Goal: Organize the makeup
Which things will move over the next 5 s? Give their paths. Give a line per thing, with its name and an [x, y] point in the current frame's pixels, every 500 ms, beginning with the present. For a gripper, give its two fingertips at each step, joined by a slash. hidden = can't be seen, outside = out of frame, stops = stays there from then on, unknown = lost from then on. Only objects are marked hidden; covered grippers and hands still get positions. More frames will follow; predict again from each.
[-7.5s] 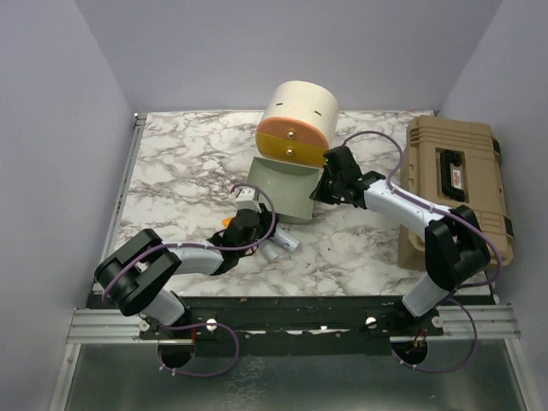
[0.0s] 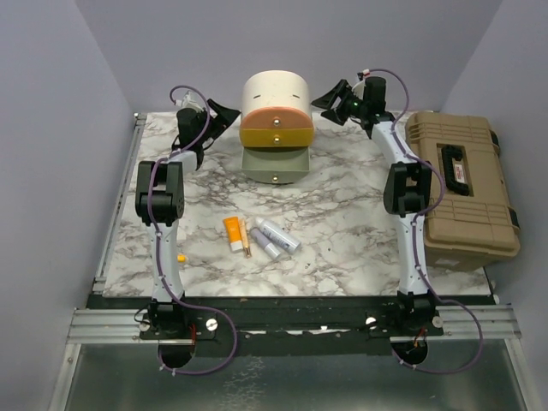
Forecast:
cream rounded makeup organizer: [277, 118] [274, 119] [272, 120] [270, 121] [268, 122] [266, 123] [263, 124] [261, 125] [259, 126] [261, 131] [267, 139]
green drawer with gold knob: [276, 164] [273, 165] [271, 166] [269, 167] [267, 168] [265, 169] [262, 170] [260, 171] [258, 172] [258, 177] [260, 184]
robot's left gripper: [228, 122]/[238, 112] [230, 137]/[240, 128] [228, 122]/[239, 116] [237, 107]/[248, 102] [236, 107]/[247, 103] [230, 110]/[242, 106] [227, 111]/[241, 108] [225, 97]/[238, 93] [225, 79]/[238, 76] [231, 82]/[238, 79] [236, 91]/[241, 88]
robot's right gripper: [311, 105]/[319, 115] [310, 111]/[320, 120] [308, 108]/[320, 115] [289, 111]/[302, 114] [287, 113]/[300, 115] [277, 125]/[292, 126] [279, 122]/[295, 125] [281, 98]/[294, 101] [285, 98]/[297, 101] [288, 104]/[300, 107] [294, 119]/[307, 122]

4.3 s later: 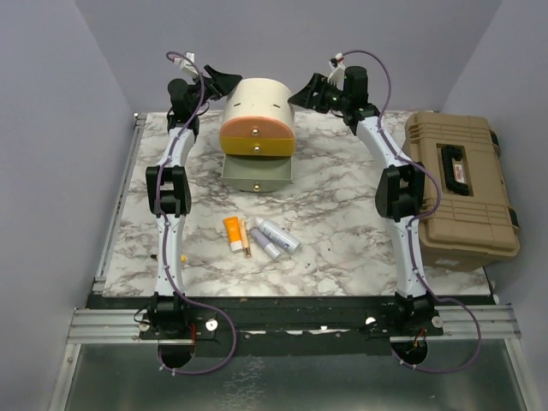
cream rounded makeup organizer: [258, 127] [264, 135] [270, 144] [276, 152] [283, 161] stops
green drawer with gold knob: [257, 173] [259, 181] [261, 189] [262, 197] [264, 204] stops
white spray bottle: [277, 235] [277, 237] [276, 238] [275, 239] [274, 240] [274, 240] [272, 239] [271, 238] [271, 239] [263, 209] [263, 203]
lavender bottle with white cap: [265, 244] [264, 245] [263, 247] [262, 248] [260, 250] [260, 250] [260, 250] [259, 252] [253, 261] [245, 273] [239, 281]
robot's left gripper: [229, 80]/[238, 77] [234, 87]/[239, 84] [246, 103]/[252, 101] [250, 133]/[256, 130] [230, 137]/[238, 132] [204, 174]/[216, 166] [201, 187]/[214, 179] [202, 198]/[215, 190] [202, 201]/[215, 193] [202, 206]/[215, 198] [201, 216]/[214, 205]
robot's right gripper: [288, 103]/[300, 106] [292, 116]/[305, 119] [300, 139]/[313, 140] [301, 211]/[313, 207] [304, 223]/[317, 217] [292, 250]/[304, 237] [286, 250]/[294, 236] [286, 248]/[291, 238] [287, 252]/[292, 241] [274, 214]/[283, 206] [269, 213]/[279, 206]

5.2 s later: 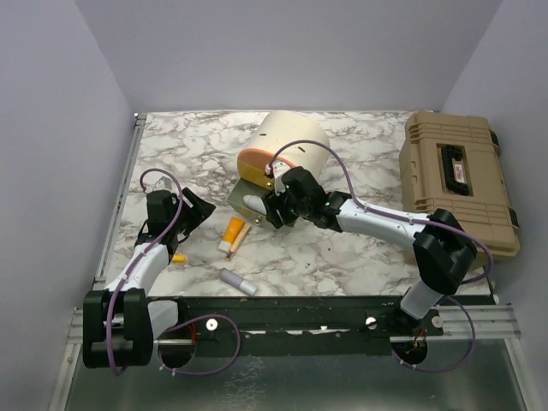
lavender bottle with white cap: [238, 283] [236, 285] [236, 285] [235, 283] [236, 257] [258, 213] [261, 207] stops
robot's left gripper: [202, 216]/[214, 206] [201, 217]/[214, 206] [192, 216]/[205, 203] [184, 220]/[198, 206] [183, 218]/[198, 205] [195, 212]/[210, 201] [203, 212]/[217, 202] [206, 213]/[220, 203] [207, 214]/[220, 204] [209, 215]/[222, 205] [215, 215]/[229, 206]
robot's right gripper: [267, 216]/[282, 205] [261, 218]/[275, 204] [245, 294]/[254, 277] [243, 289]/[248, 279] [247, 264]/[251, 259] [270, 209]/[276, 205] [270, 211]/[281, 202] [267, 210]/[273, 205] [259, 209]/[267, 202] [256, 196]/[267, 188] [258, 201]/[265, 195]

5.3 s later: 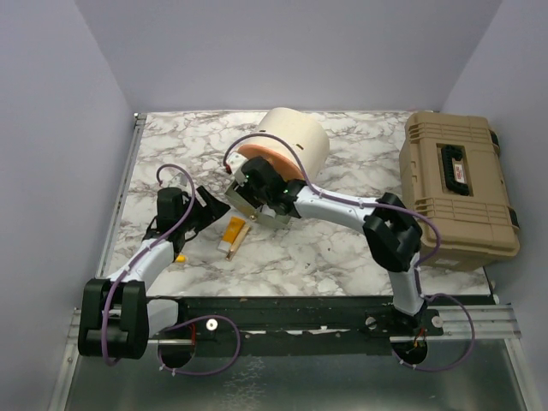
orange tube with white cap: [231, 234] [231, 234] [231, 234] hidden hidden [244, 179] [254, 188] [259, 193] stops
slim beige makeup tube: [239, 241] [238, 241] [237, 241] [239, 241] [241, 243] [241, 244] [241, 244] [242, 245] [245, 241] [251, 216] [258, 200]
robot's left gripper: [215, 215]/[229, 206] [218, 215]/[232, 207] [222, 227]/[246, 223] [218, 231]/[238, 229] [224, 231]/[228, 230] [243, 187]/[248, 187] [241, 195]/[263, 193] [232, 225]/[252, 224] [240, 247]/[252, 247] [246, 225]/[248, 225] [258, 196]/[259, 196]
robot's right gripper: [249, 193]/[256, 184] [243, 186]/[251, 175] [258, 196]/[268, 184] [266, 203]/[278, 193] [269, 201]/[281, 191] [278, 200]/[291, 192] [282, 199]/[295, 190] [281, 200]/[294, 191] [283, 199]/[296, 191] [287, 193]/[300, 185] [289, 190]/[303, 183]

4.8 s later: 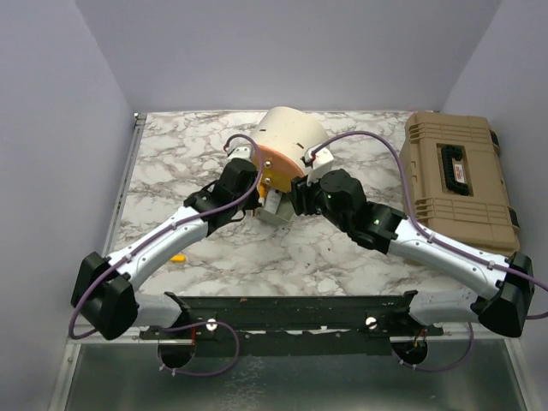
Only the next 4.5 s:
green drawer with gold knob: [264, 199] [265, 198] [265, 198] [265, 198] [267, 195] [270, 190] [273, 186] stops
slim beige makeup tube: [255, 201] [263, 199] [267, 199] [266, 199] hidden hidden hidden hidden hidden hidden
robot's left gripper: [256, 195]/[257, 195] [260, 195]/[262, 194] [251, 192]/[267, 184] [240, 213]/[249, 209] [251, 214]/[257, 212] [260, 205]/[266, 203] [266, 194]/[276, 192] [265, 187]/[279, 186] [217, 179]/[244, 170] [191, 152]/[223, 138]
robot's right gripper: [288, 191]/[302, 184] [292, 189]/[306, 182] [300, 165]/[319, 159] [315, 115]/[331, 116] [304, 114]/[316, 116] [302, 126]/[314, 128] [306, 124]/[319, 126] [316, 123]/[333, 130] [338, 111]/[364, 115] [367, 128]/[396, 132]

